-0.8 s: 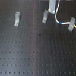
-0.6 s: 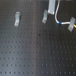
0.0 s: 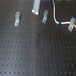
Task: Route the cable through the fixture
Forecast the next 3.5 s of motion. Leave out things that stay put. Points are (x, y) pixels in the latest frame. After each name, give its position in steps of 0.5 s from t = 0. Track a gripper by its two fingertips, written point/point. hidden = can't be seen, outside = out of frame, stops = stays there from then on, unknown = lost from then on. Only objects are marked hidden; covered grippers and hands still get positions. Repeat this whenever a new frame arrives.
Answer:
white cable with colored tape: (57, 22) (56, 22) (54, 21) (53, 20) (53, 20) (52, 20) (52, 21) (52, 21)
robot gripper: outside (44, 1)/(45, 0) (42, 1)/(43, 0) (39, 2)/(40, 1) (40, 4)/(41, 3) (38, 6)/(39, 4) (38, 7)/(39, 6) (39, 9)/(40, 8)

